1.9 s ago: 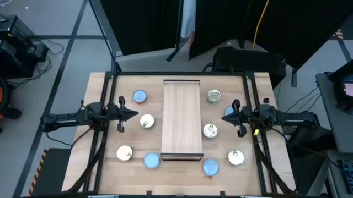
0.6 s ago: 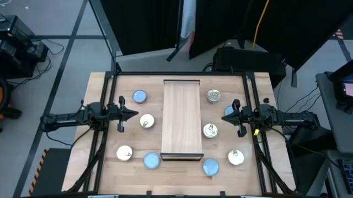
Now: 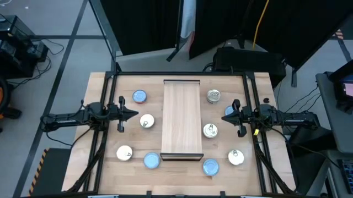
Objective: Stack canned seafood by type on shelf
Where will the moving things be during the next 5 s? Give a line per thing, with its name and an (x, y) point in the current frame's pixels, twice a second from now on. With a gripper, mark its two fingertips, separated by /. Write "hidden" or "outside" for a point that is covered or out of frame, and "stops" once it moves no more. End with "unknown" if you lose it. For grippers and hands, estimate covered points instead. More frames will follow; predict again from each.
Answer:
robot's left gripper: (139, 113)/(139, 114) (139, 113)/(139, 114) (139, 113)/(139, 114) (139, 113)/(139, 114) (139, 113)/(139, 113) (139, 113)/(139, 113) (139, 113)/(139, 113) (125, 103)/(125, 103) (116, 82)/(116, 82) (119, 83)/(119, 85) (137, 97)/(137, 98)

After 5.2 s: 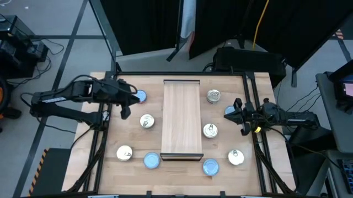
seafood can with silver lid: (147, 121) (147, 121) (147, 121) (147, 121) (147, 121) (147, 121) (147, 122) (146, 123) (143, 123) stops
robot's left gripper: (140, 99)/(140, 101) (138, 108)/(138, 110) (138, 117)/(139, 118) (139, 120)/(140, 121) (140, 122)/(140, 122) (140, 121)/(140, 122) (139, 122)/(139, 122) (137, 124)/(137, 124) (133, 128)/(133, 128) (133, 127)/(133, 127) (139, 116)/(136, 126)
robot's right gripper: (224, 116)/(224, 116) (226, 111)/(226, 111) (226, 108)/(226, 108) stops

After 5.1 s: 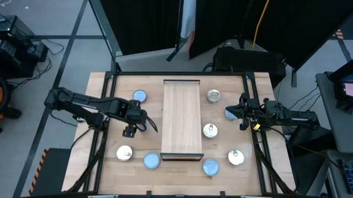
seafood can with silver lid: (141, 125) hidden hidden hidden hidden hidden hidden (137, 116) (147, 100) (157, 83) (169, 79)
robot's left gripper: (139, 114)/(137, 127) (142, 115)/(134, 127) (146, 118)/(137, 129) (147, 119)/(137, 129) (144, 118)/(135, 127) (143, 121)/(137, 127) (140, 119)/(136, 125) (137, 113)/(135, 121) (151, 93)/(152, 103) (156, 80)/(159, 88) (157, 59)/(159, 65)
robot's right gripper: (225, 108)/(225, 108) (225, 109)/(225, 108) (225, 110)/(225, 107) (225, 110)/(225, 107) (225, 111)/(225, 108) (225, 111)/(225, 108) (225, 111)/(225, 108) (226, 110)/(226, 107) (228, 107)/(228, 104) stops

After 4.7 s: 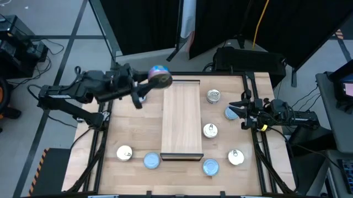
seafood can with silver lid: (160, 77) (173, 80) (184, 83) (186, 88) (189, 93) (188, 95) (185, 94) stops
robot's left gripper: (155, 73)/(158, 80) (164, 59)/(166, 63) (180, 83)/(184, 86) (184, 91)/(188, 94) (186, 92)/(190, 94) (184, 89)/(189, 92) (183, 88)/(188, 91) (181, 86)/(189, 90) (177, 88)/(185, 95) (173, 96)/(176, 103) (174, 94)/(175, 97)

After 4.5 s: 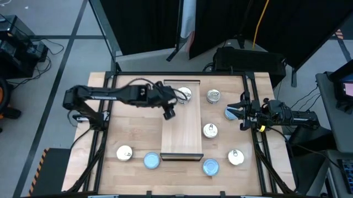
robot's left gripper: (173, 96)/(176, 103) (174, 94)/(175, 97) (177, 96)/(178, 99) (174, 91)/(175, 94) (170, 102)/(172, 105) (159, 106)/(161, 109) (160, 108)/(162, 111) (158, 109)/(159, 113) (152, 107)/(153, 111) stops
robot's right gripper: (227, 109)/(227, 106) (227, 109)/(227, 106) (227, 109)/(227, 106) (225, 104)/(226, 102) (220, 90)/(222, 88) (218, 89)/(218, 89) (219, 98)/(219, 98) (218, 98)/(219, 98) (220, 98)/(220, 98) (221, 99)/(221, 99) (226, 107)/(226, 107)

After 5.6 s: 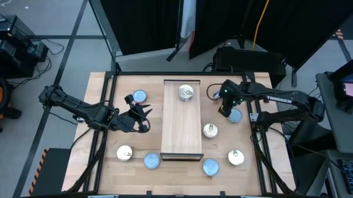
seafood can with silver lid: (220, 96) (221, 97) (221, 98) (222, 99) (222, 99) (220, 102) (209, 98) (194, 93) (184, 90) stops
robot's right gripper: (222, 105)/(223, 103) (219, 102)/(217, 91) (221, 98)/(218, 88) (222, 100)/(220, 91) (224, 100)/(223, 95) (222, 102)/(222, 97) (212, 101)/(213, 96) (194, 88)/(195, 84) (184, 88)/(185, 85) stops

